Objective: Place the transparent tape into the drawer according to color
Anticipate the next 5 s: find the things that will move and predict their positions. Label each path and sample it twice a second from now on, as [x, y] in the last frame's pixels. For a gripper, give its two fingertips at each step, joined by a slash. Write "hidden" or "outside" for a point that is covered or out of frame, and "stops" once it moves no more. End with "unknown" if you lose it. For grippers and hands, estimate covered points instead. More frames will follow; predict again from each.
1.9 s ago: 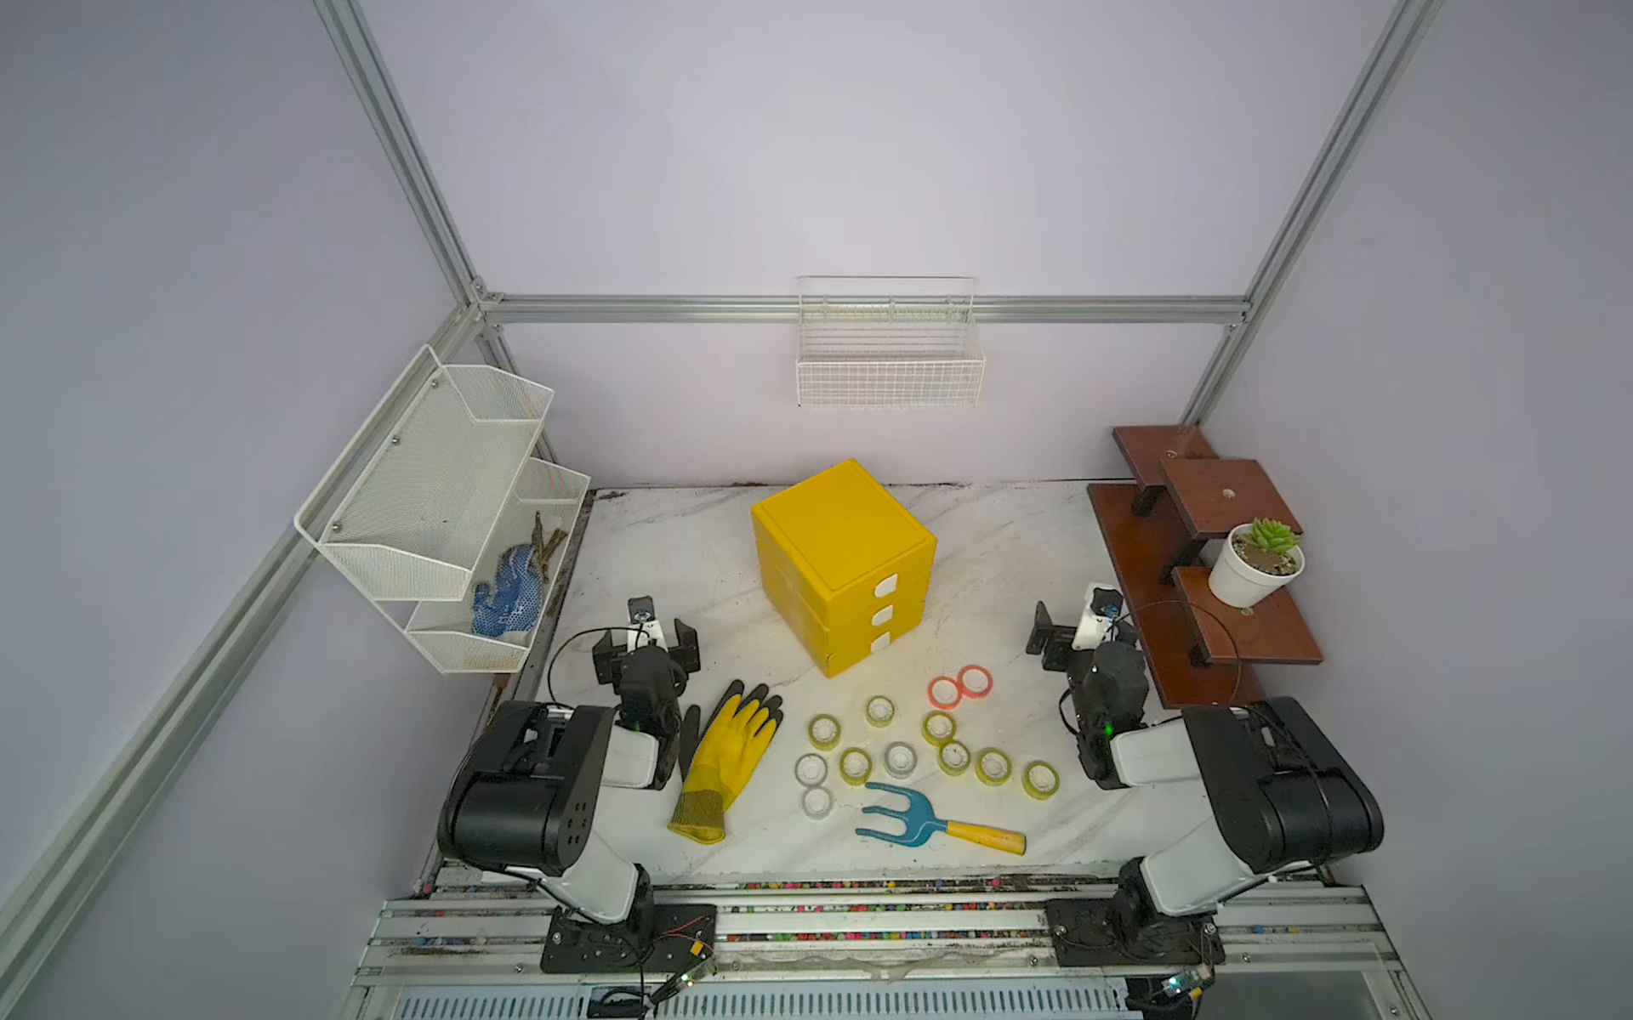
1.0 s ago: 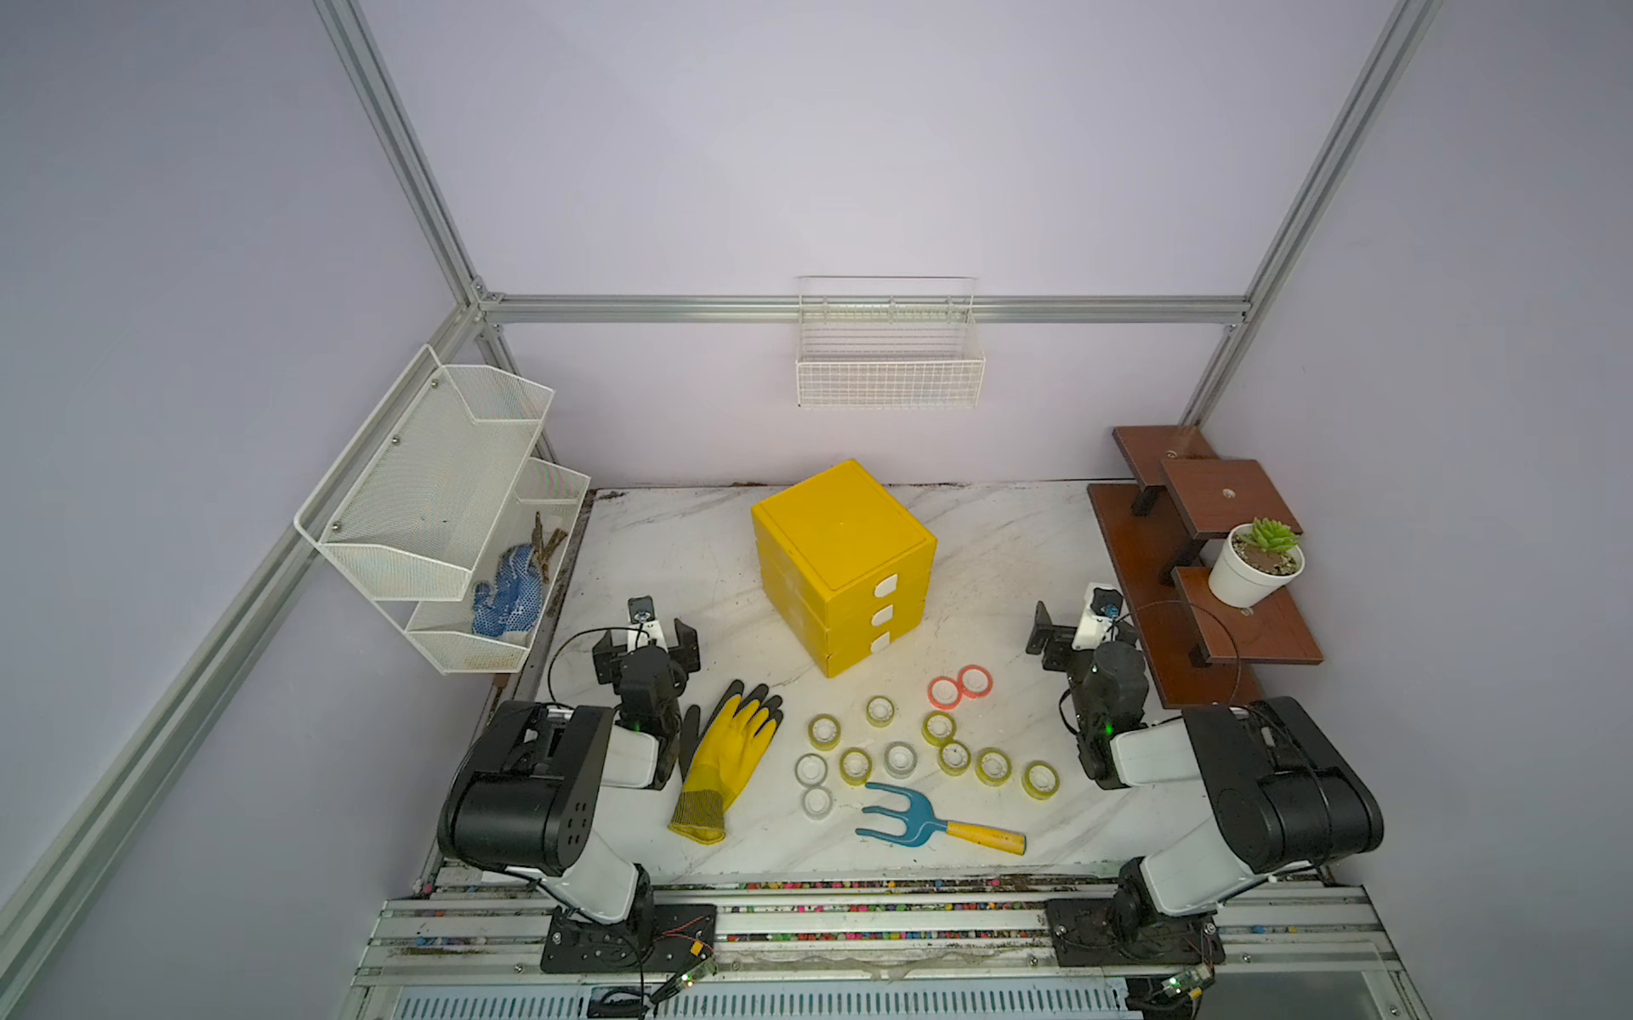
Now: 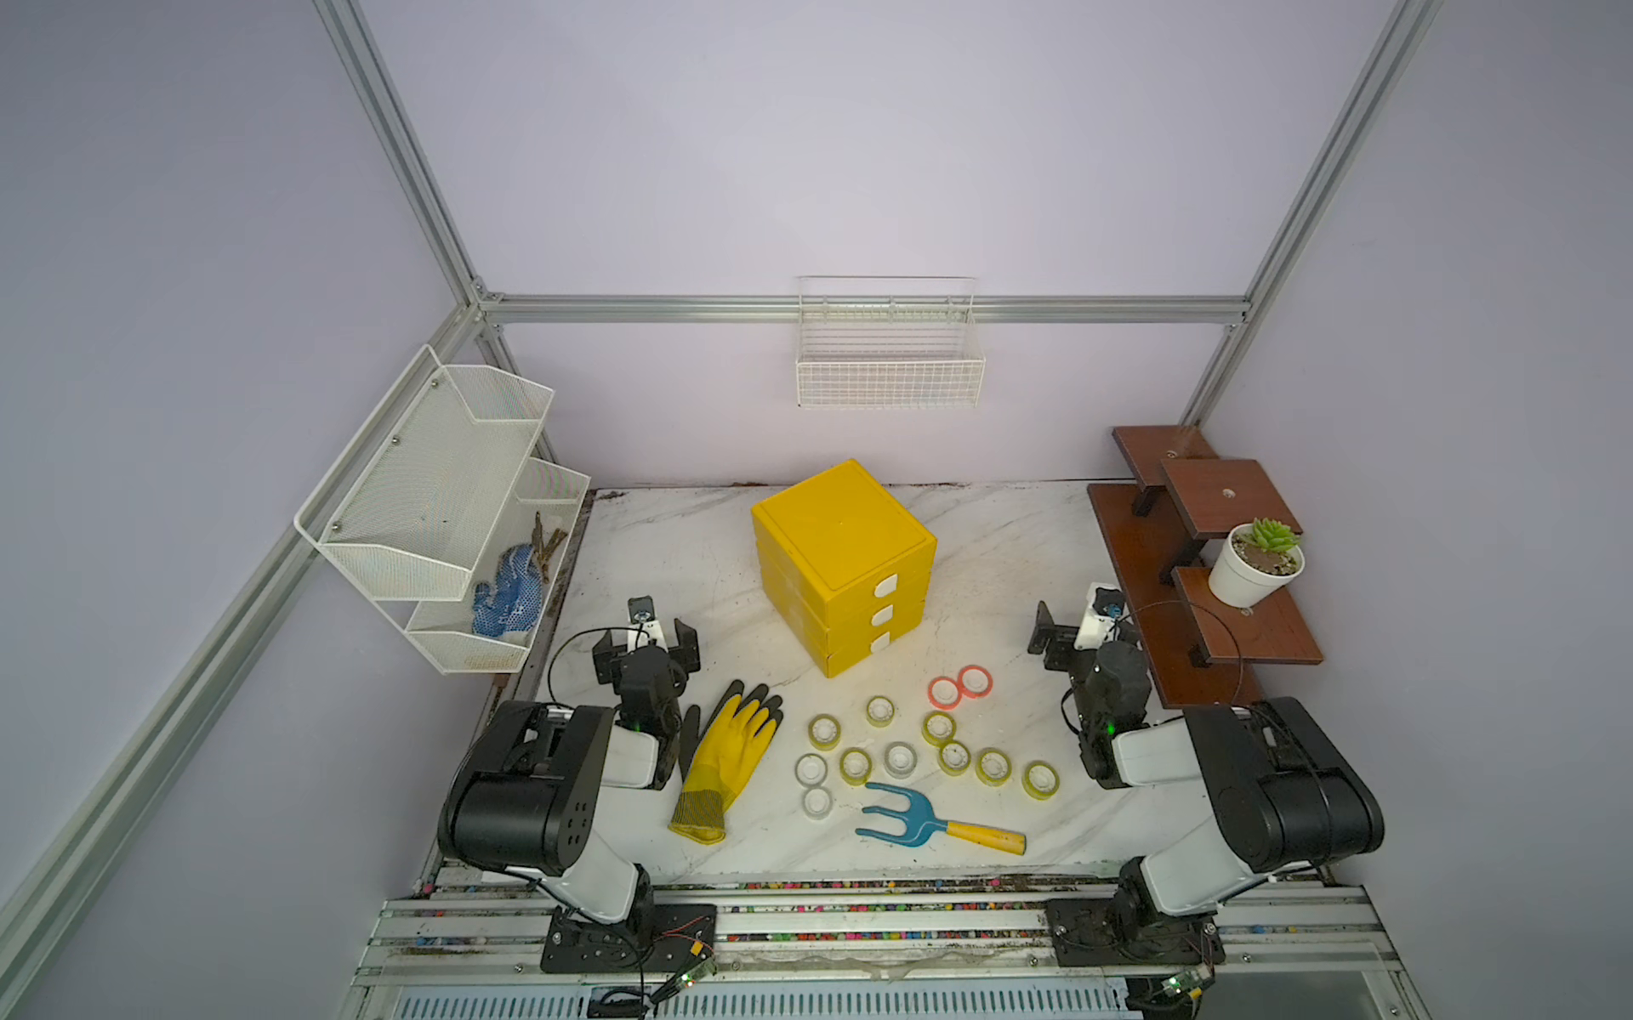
robot's left gripper: [612, 632]/[675, 622] [608, 635]/[671, 624] [572, 579]/[636, 554] [576, 579]/[630, 537] [698, 530]/[754, 510] [709, 546]/[768, 532] [725, 544]/[782, 532] [757, 543]/[813, 536] [763, 552]/[817, 545] stops
robot's right gripper: [1041, 605]/[1104, 610] [1042, 581]/[1106, 586] [1042, 584]/[1105, 594] [1032, 568]/[1078, 595] [981, 590]/[1013, 604] [921, 571]/[944, 578] [916, 534]/[943, 544] [904, 556]/[923, 577] [885, 563]/[894, 585] [880, 555]/[887, 576] [879, 556]/[884, 570]

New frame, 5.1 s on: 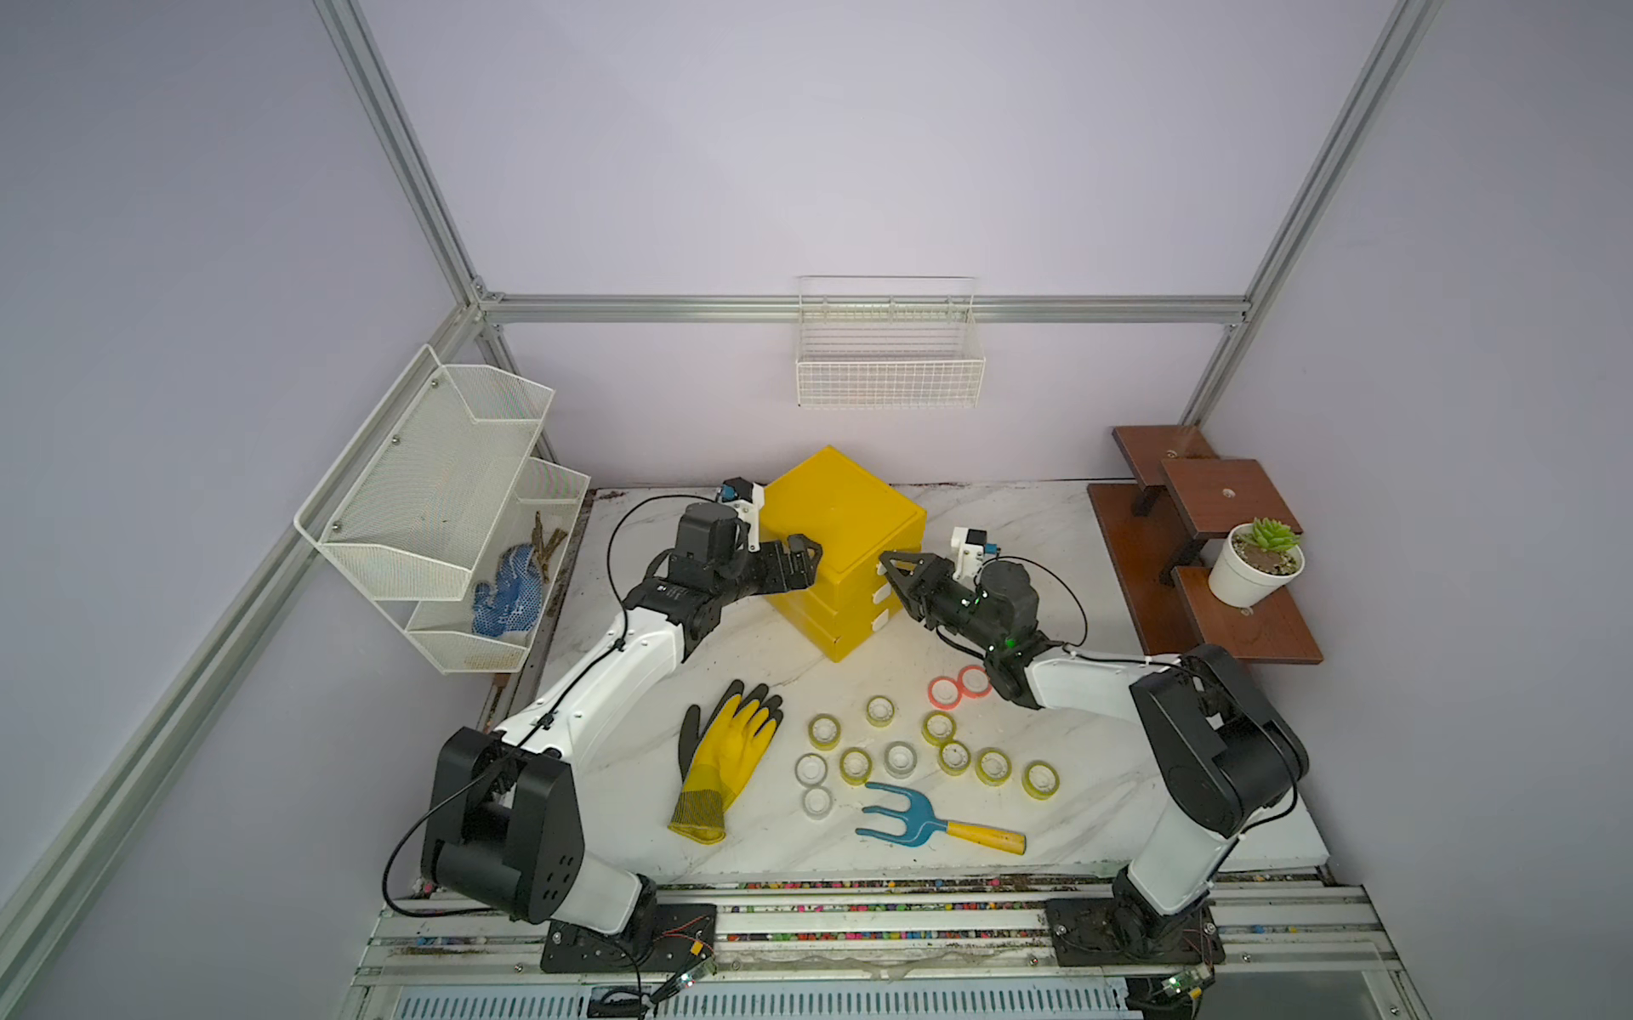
yellow drawer with white handle: [840, 533] [867, 553] [891, 572] [906, 581] stops
red tape roll: [975, 681] [975, 681] [975, 681] [975, 681] [975, 681] [975, 681] [975, 681] [975, 681] [977, 679] [998, 684] [1021, 692]
robot's left gripper: [767, 557]/[821, 550] [769, 557]/[822, 550] [769, 557]/[822, 550] [770, 556]/[823, 549] [763, 554]/[817, 545] [733, 550]/[792, 543] [716, 590]/[778, 585] stops
robot's right gripper: [881, 558]/[885, 572] [907, 580]/[909, 593] [938, 601]/[938, 614] [952, 607]/[953, 627] [968, 618]/[978, 644] [998, 676]/[1033, 696] [999, 720]/[1037, 736] [991, 704]/[1029, 718] [983, 677]/[1017, 688] [1000, 679]/[1030, 689] [1022, 670]/[1067, 688]

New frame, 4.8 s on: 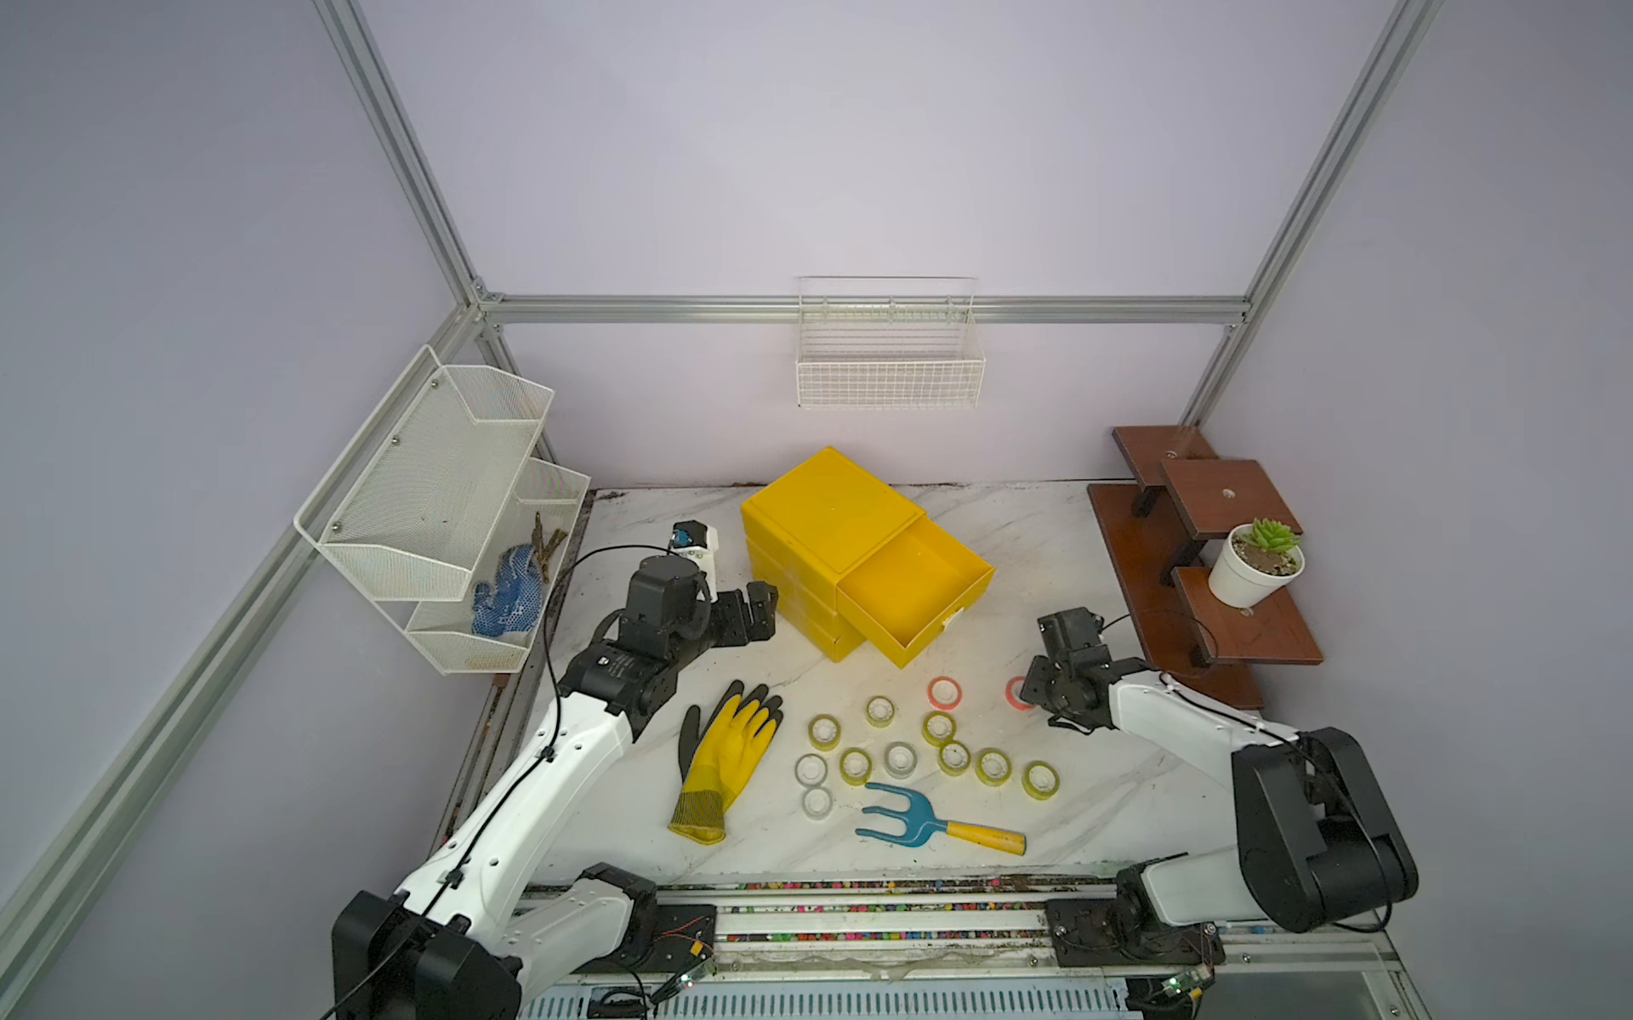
red tape roll: [1021, 691] [1021, 693] [1021, 694] [1021, 694] [1021, 694] hidden hidden hidden [919, 602] stops
robot's left gripper: [713, 597]/[776, 592] [716, 598]/[778, 593] [715, 597]/[777, 592] [715, 595]/[778, 590] [715, 594]/[778, 590] [715, 594]/[777, 590] [715, 594]/[778, 590] [719, 596]/[781, 592] [736, 600]/[795, 600] [760, 604]/[817, 609] [762, 605]/[819, 612]
robot's right gripper: [1033, 683]/[1068, 699] [1005, 683]/[1052, 699] [1000, 685]/[1048, 697] [1002, 690]/[1044, 698] [1002, 686]/[1037, 693] [1010, 645]/[1045, 655] [966, 545]/[1000, 549] [895, 565]/[929, 562] [890, 564]/[935, 560] [968, 579]/[1018, 578] [971, 682]/[1017, 688]

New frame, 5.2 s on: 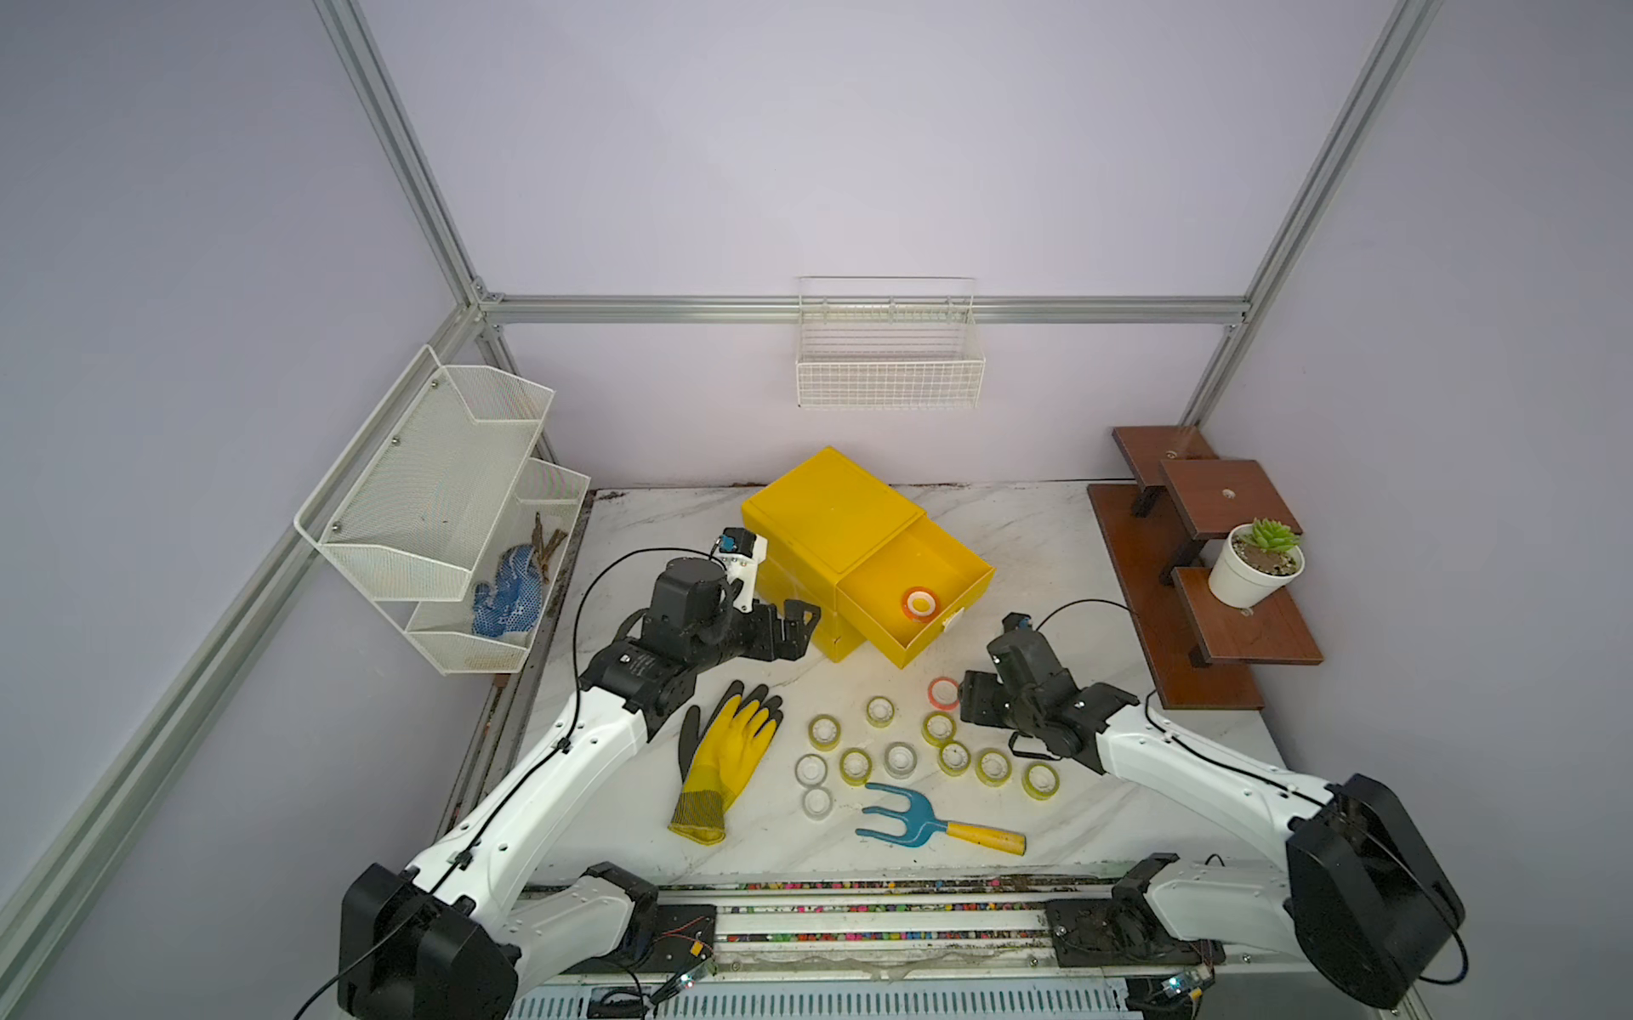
red tape roll: [944, 691] [944, 691] [972, 695] [986, 698] hidden hidden hidden hidden hidden hidden [896, 627]
robot's right gripper: [961, 689]/[1003, 695] [952, 688]/[987, 693] [972, 688]/[1004, 694] [994, 681]/[1043, 693] [973, 697]/[1025, 705] [971, 697]/[1018, 702] [973, 696]/[1011, 698] [975, 691]/[1008, 695] [1002, 671]/[1035, 679] [1019, 616]/[1052, 624] [909, 564]/[937, 563]

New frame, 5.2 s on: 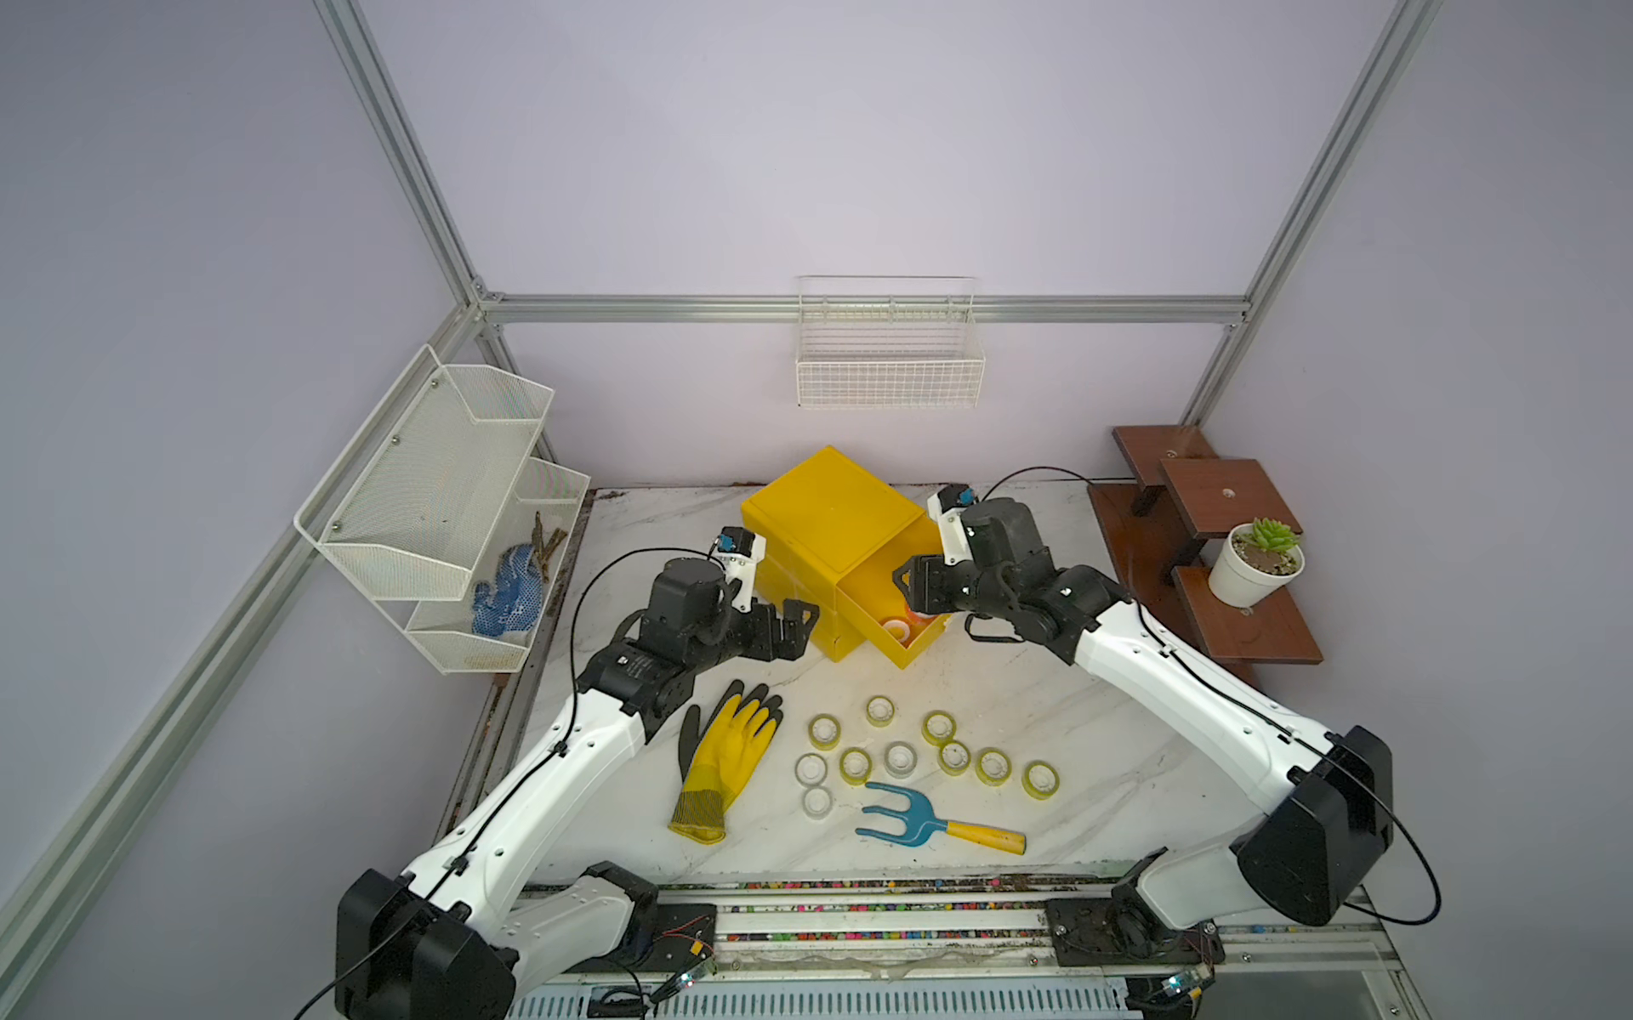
yellow drawer cabinet: [834, 551] [834, 551] [826, 546] [816, 538] stops
yellow drawer with white handle: [906, 581] [906, 581] [897, 578] [869, 564] [834, 542] [812, 518] stops
yellow drawer with white handle: [840, 564] [840, 564] [831, 558] [821, 551] stops
red tape roll: [921, 602] [923, 604] [919, 601] [893, 582] [867, 564] hidden hidden hidden hidden hidden hidden
red tape roll: [896, 627] [905, 630] [896, 625] [868, 604] [842, 584] hidden hidden hidden hidden hidden hidden
robot's left gripper: [759, 604]/[817, 611] [754, 595]/[814, 599] [750, 548]/[813, 544] [749, 553]/[812, 548] [724, 529]/[788, 519] [728, 537]/[790, 527] stops
robot's right gripper: [894, 576]/[925, 573] [929, 577]/[965, 575] [963, 612]/[992, 615] [902, 586]/[927, 587] [872, 566]/[895, 568] [836, 561]/[857, 563] [837, 557]/[865, 559] [848, 577]/[877, 582] [841, 580]/[857, 599] [850, 575]/[859, 594] [846, 568]/[854, 585]

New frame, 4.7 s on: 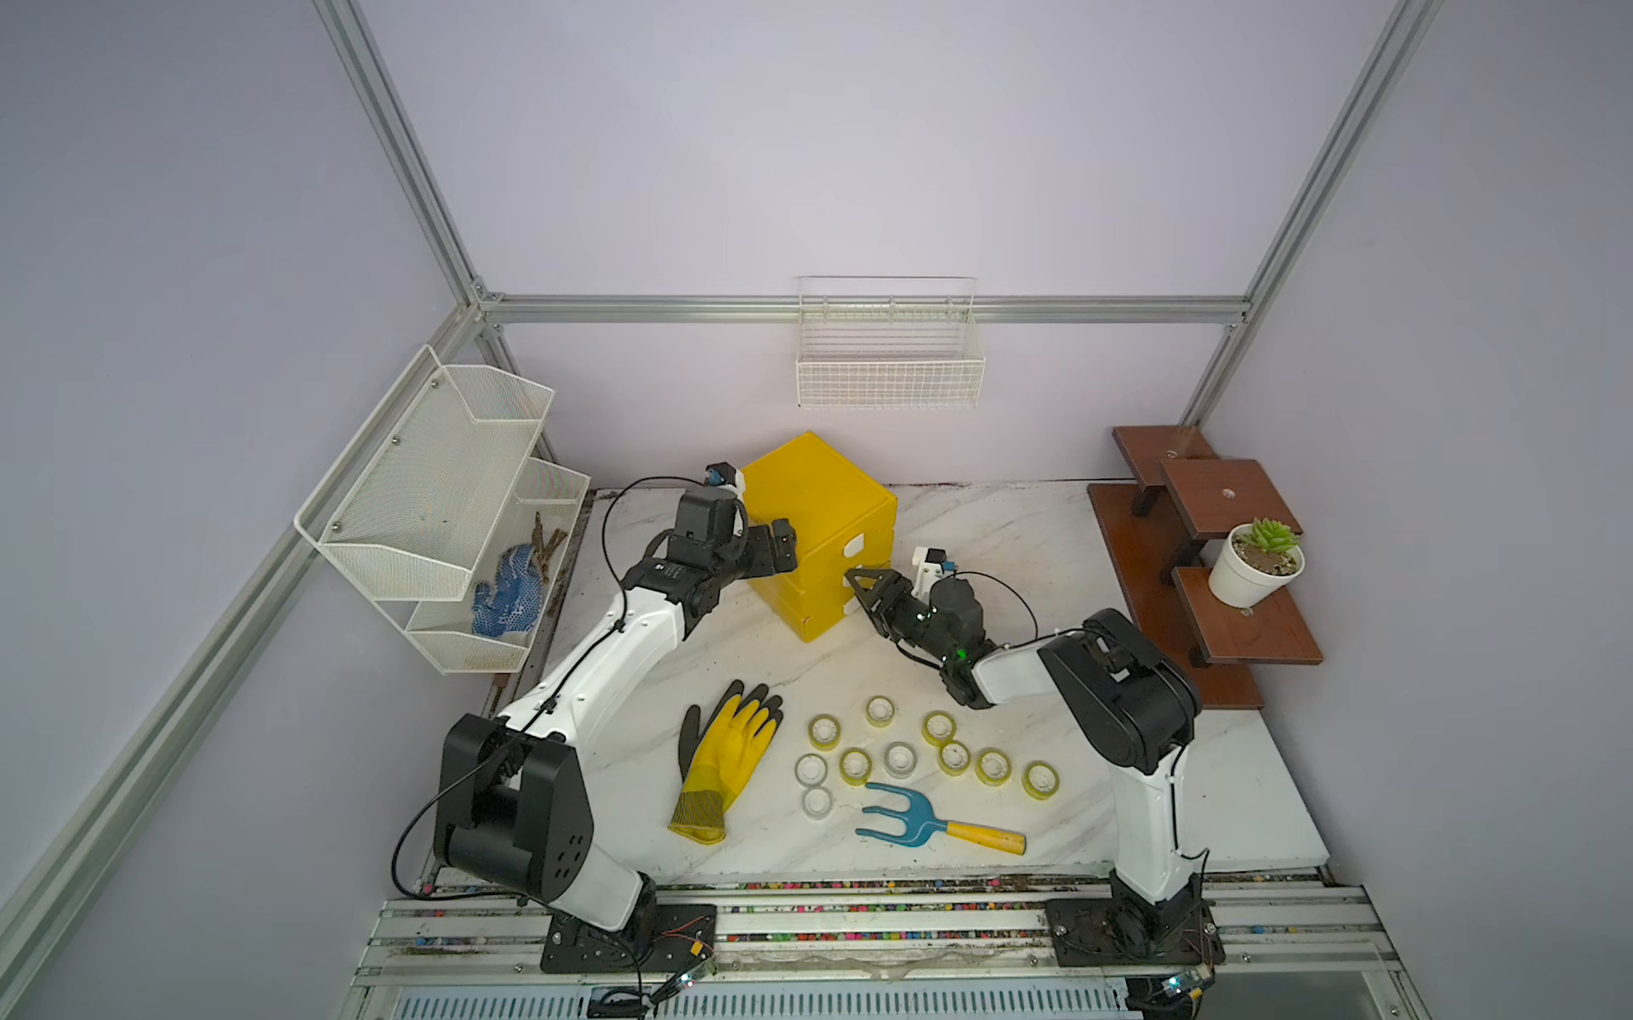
yellow drawer with white handle: [811, 546] [811, 546] [811, 546] [835, 568] [857, 588] stops
robot's left gripper: [733, 543]/[793, 535] [733, 544]/[793, 535] [735, 544]/[794, 536] [736, 544]/[794, 536] [736, 544]/[794, 536] [736, 544]/[794, 536] [730, 547]/[789, 536] [737, 590]/[799, 582] [751, 657]/[813, 658] [738, 669]/[802, 671] [736, 671]/[801, 672]
robot's right gripper: [848, 573]/[856, 592] [847, 567]/[854, 583] [848, 568]/[852, 581] [875, 598]/[877, 610] [895, 620]/[896, 633] [903, 626]/[903, 647] [916, 637]/[917, 658] [930, 652]/[939, 669] [930, 688]/[961, 691] [930, 759]/[969, 750] [935, 765]/[970, 754]

